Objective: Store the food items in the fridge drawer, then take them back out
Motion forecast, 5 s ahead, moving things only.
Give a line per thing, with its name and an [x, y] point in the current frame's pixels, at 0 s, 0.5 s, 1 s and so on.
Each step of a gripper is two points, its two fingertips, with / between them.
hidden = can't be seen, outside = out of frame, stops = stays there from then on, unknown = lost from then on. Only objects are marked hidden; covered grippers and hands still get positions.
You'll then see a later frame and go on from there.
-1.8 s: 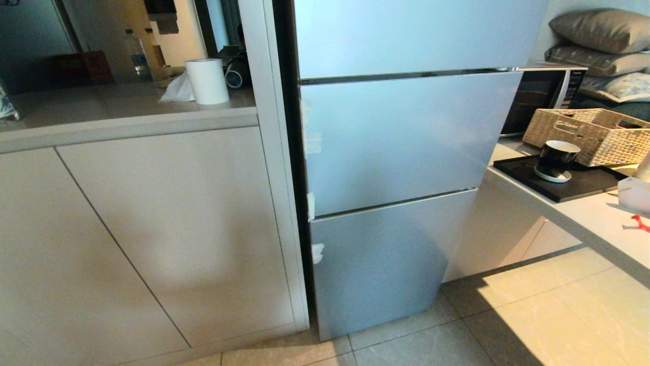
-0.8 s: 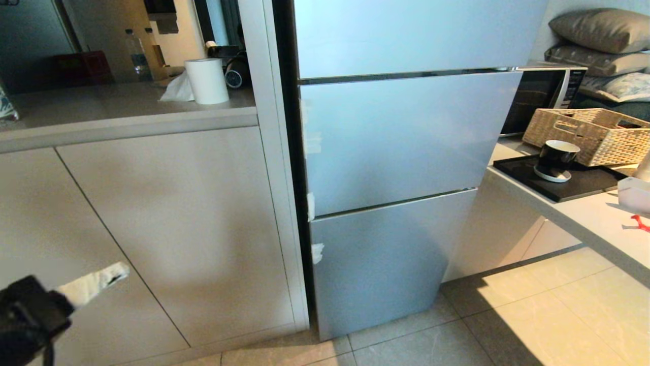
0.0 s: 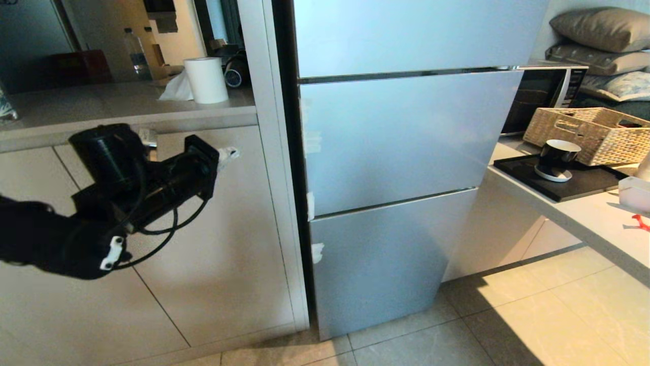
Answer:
silver middle fridge door: [404, 141] [404, 141] [404, 141] [404, 141] [394, 142] [324, 143] [308, 144] [294, 145] stops
robot's left gripper: [231, 150]/[231, 148] [274, 128]/[274, 127] [283, 132]/[283, 131] [246, 129]/[247, 128] [171, 205]/[172, 204] [125, 162]/[126, 161] [130, 139]/[130, 137] [165, 135]/[165, 133] [176, 135]/[176, 134] [185, 137]/[185, 136] [196, 141]/[196, 140]

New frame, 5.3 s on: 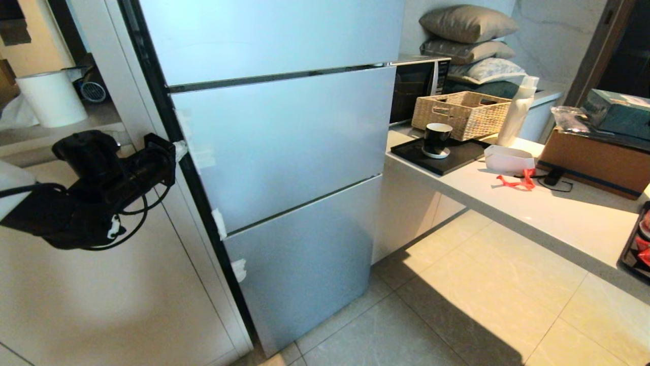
silver middle fridge door: [295, 145] [297, 148] [302, 152] [306, 156] [324, 169] [374, 184] [445, 181] [480, 172] [492, 167] [496, 164] [505, 164]
robot's left gripper: [199, 143]/[199, 142] [208, 148]/[208, 146] [212, 153]/[212, 152] [227, 166]/[227, 165] [245, 182]/[245, 181] [224, 190]/[224, 189] [153, 208]/[155, 208] [31, 331]/[35, 331] outside outside outside

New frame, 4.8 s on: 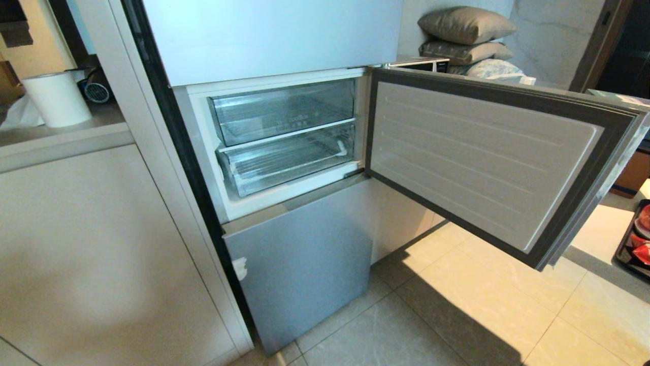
silver middle fridge door: [498, 163] [515, 165] [533, 167] [591, 176] [629, 198] [635, 215] hidden hidden hidden hidden hidden
clear plastic fridge drawer: [288, 159] [305, 158] [322, 157] [400, 157] [497, 169] [516, 176] [538, 194] [549, 206] stops
robot's right gripper: outside outside outside outside outside outside outside outside outside [550, 269]/[583, 265] [485, 239]/[524, 236]

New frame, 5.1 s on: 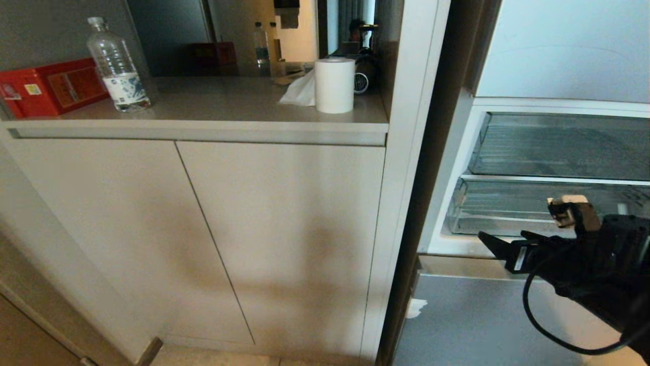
clear plastic fridge drawer: [551, 208] [551, 208] [551, 208] [551, 208] [551, 208] [552, 209] [555, 211] [561, 219] [567, 228] stops
robot's right gripper: [477, 231]/[518, 229] [460, 213]/[504, 214] [452, 205]/[495, 208] [449, 197]/[492, 200] [448, 196]/[481, 198] [454, 198]/[455, 198] [455, 202]/[457, 202] [474, 222]/[475, 222] [486, 248]/[504, 248] [504, 261]/[546, 262] [549, 220]/[577, 223]

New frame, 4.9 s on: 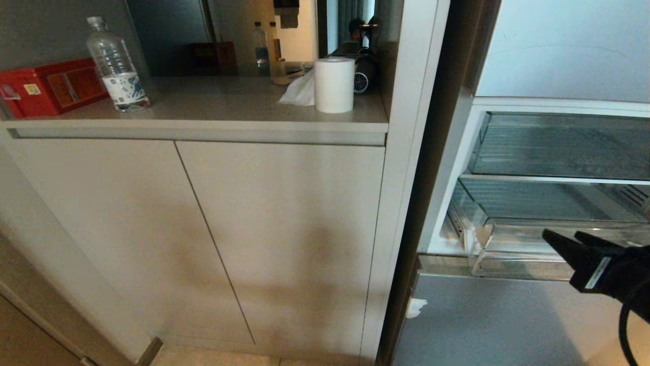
clear plastic fridge drawer: [568, 230] [568, 230] [568, 230] [572, 236] [582, 258] [586, 267] [586, 267] [586, 267] [586, 267] [548, 253] [472, 232]
robot's right gripper: [542, 228]/[573, 230] [550, 212]/[552, 212] [521, 203]/[522, 203] [518, 217]/[519, 217] [542, 223]/[544, 223] [578, 216]/[580, 216] outside outside outside outside outside

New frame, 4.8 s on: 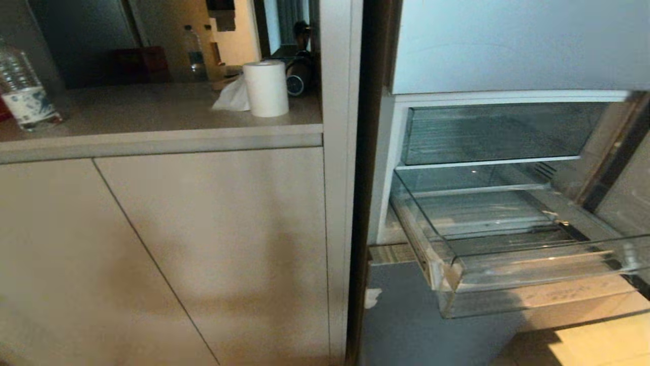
silver middle fridge door: [630, 185] [584, 184] [523, 174] [496, 169] [494, 169] [503, 178] [510, 184] stops
clear plastic fridge drawer: [510, 238] [415, 224] [325, 217] [298, 220] [296, 221] [295, 236] [293, 247] stops

